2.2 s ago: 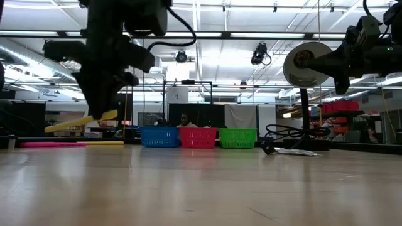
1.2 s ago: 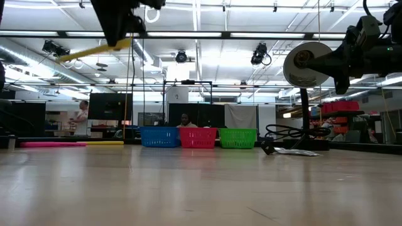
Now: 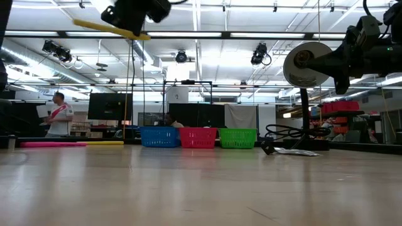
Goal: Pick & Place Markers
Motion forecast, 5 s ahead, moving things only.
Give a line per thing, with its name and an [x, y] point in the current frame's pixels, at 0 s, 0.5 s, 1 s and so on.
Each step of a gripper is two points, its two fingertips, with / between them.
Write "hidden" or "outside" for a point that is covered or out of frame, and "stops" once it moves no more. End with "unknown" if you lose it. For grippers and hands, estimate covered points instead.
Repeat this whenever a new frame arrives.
yellow marker: [112, 30] [152, 54] [179, 76] [187, 93] [194, 111] [198, 124] hidden hidden hidden hidden hidden
robot's left gripper: [131, 38]/[134, 36] [169, 61]/[172, 59] [182, 80]/[186, 79] [189, 93]/[192, 92] [192, 109]/[195, 108] [199, 125]/[202, 124] [197, 129]/[202, 128] [194, 130]/[205, 127] [195, 116]/[209, 112] [184, 96]/[197, 92] [160, 90]/[168, 86]

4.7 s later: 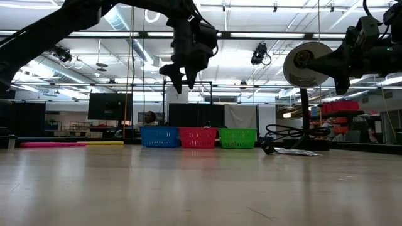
robot's left gripper: [178, 93]/[189, 88] [154, 90]/[161, 86] [119, 94]/[123, 89] [101, 95]/[102, 90] [107, 97]/[110, 94] [112, 101]/[118, 98] [115, 105]/[124, 103] [104, 108]/[113, 108] [101, 121]/[111, 122] [105, 136]/[114, 136] [99, 142]/[108, 143]

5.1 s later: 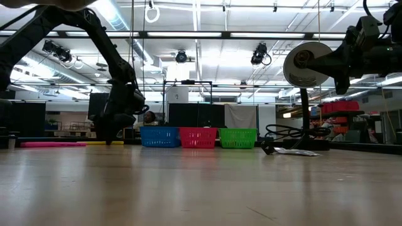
yellow marker: [100, 143] [102, 141] [103, 139] [104, 116] [106, 89] [87, 65] [94, 70] [102, 75] [158, 87] [190, 99] [202, 117]
robot's left gripper: [100, 143]/[108, 144] [102, 144]/[107, 144] [105, 142]/[106, 142] [114, 121]/[115, 120] [110, 90]/[111, 90] [92, 68]/[92, 67] [58, 80]/[59, 79] [103, 78]/[105, 77] [158, 88]/[160, 87] [191, 98]/[193, 97] [201, 117]/[203, 117]

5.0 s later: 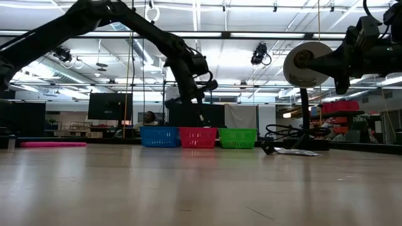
yellow marker: [202, 117] [201, 127] hidden hidden hidden hidden hidden hidden hidden hidden hidden
robot's left gripper: [201, 117]/[203, 117] [200, 130]/[204, 128] [202, 130]/[209, 127] [198, 115]/[214, 106] [179, 96]/[190, 87] [156, 84]/[162, 76] [131, 94]/[138, 87] [97, 93]/[107, 87] [65, 104]/[77, 101] [58, 120]/[72, 119] [58, 134]/[73, 135]

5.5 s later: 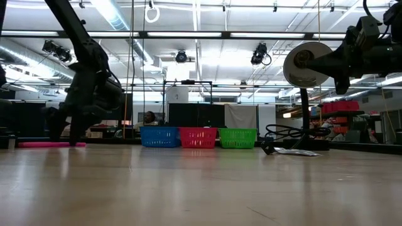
pink marker: [52, 144] [57, 145] [63, 145] [67, 145] [71, 146] [75, 147] [75, 147] [75, 147] [92, 148] [89, 148] [87, 148]
robot's left gripper: [52, 143]/[71, 144] [60, 147]/[75, 147] [66, 148]/[74, 148] [82, 146]/[87, 145] [84, 147]/[88, 146] [74, 135]/[79, 135] [39, 133]/[44, 135] [41, 148]/[46, 149] [79, 147]/[87, 147] [86, 136]/[94, 134] [100, 135]/[106, 134]

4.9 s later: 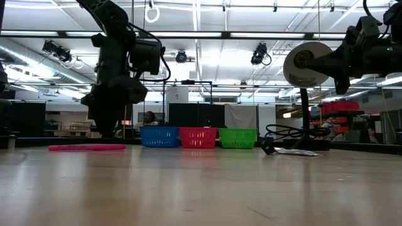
pink marker: [87, 148] [87, 148] [87, 148] [87, 148] [88, 143] [95, 115] [100, 80] [117, 55] [130, 69] [173, 91] [199, 96]
robot's left gripper: [102, 134]/[109, 132] [94, 141]/[97, 142] [91, 149]/[92, 151] [90, 151]/[90, 152] [90, 147]/[91, 147] [102, 117]/[104, 117] [105, 84]/[106, 83] [122, 58]/[124, 57] [129, 73]/[132, 72] [177, 92]/[179, 91] [199, 100]/[200, 99]

